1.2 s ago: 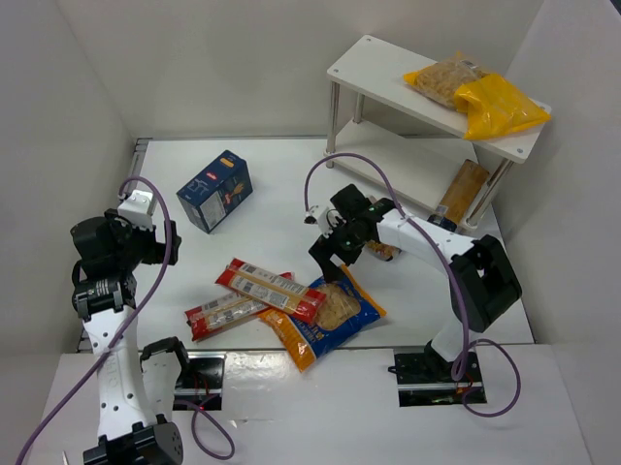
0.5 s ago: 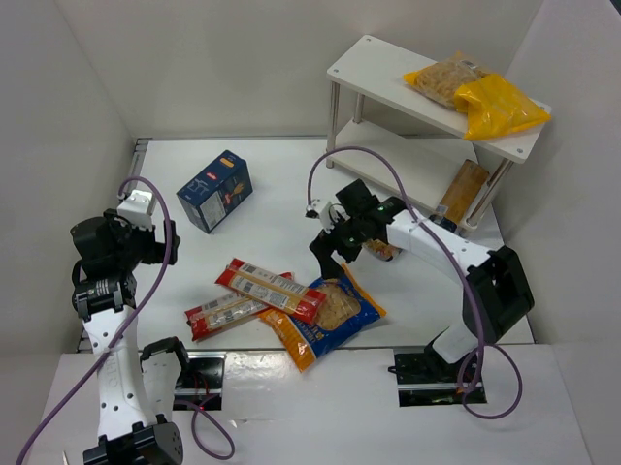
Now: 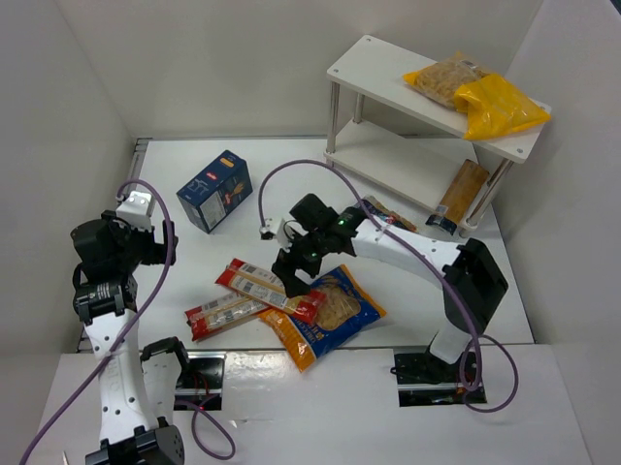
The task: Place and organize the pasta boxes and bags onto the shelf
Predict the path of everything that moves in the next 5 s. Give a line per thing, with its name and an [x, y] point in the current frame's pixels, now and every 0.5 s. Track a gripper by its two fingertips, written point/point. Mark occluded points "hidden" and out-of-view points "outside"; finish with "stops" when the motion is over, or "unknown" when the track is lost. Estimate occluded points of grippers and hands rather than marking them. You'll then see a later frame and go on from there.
red spaghetti bag: [271, 291] [270, 291] [268, 293] [262, 294] [258, 294] [284, 252] [322, 210] [370, 185] [405, 178] [419, 174] [432, 174]
robot's right gripper: [287, 295]/[296, 268] [282, 307]/[288, 279] [280, 313]/[283, 285] [272, 317]/[277, 286] [269, 301]/[271, 289] [290, 263]/[297, 254] [309, 224]/[320, 217] [367, 192]/[380, 193] [396, 188]/[408, 191] [409, 191]/[421, 193] [418, 193]/[429, 195]

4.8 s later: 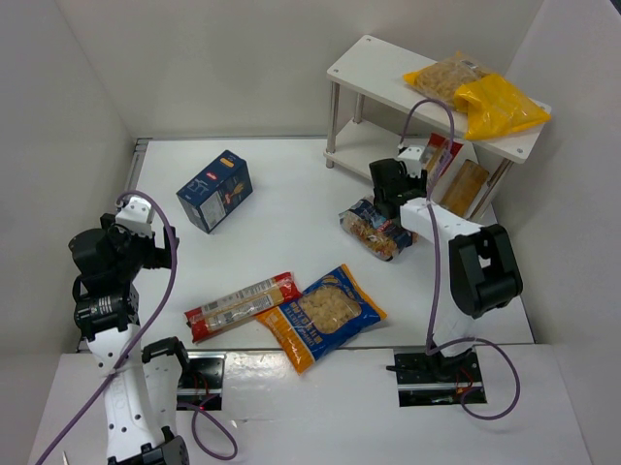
red spaghetti bag: [429, 174] [437, 172] [444, 172] [448, 172] [450, 171] [448, 182] [443, 183] stops
robot's right gripper: [417, 192]/[428, 195] [426, 191]/[437, 194] [433, 191]/[444, 193] [438, 189]/[448, 192] [439, 188]/[449, 190] [435, 187]/[453, 191] [431, 187]/[454, 192] [378, 192]/[407, 191] [327, 251]/[347, 226] [323, 283]/[336, 258] [328, 287]/[339, 262]

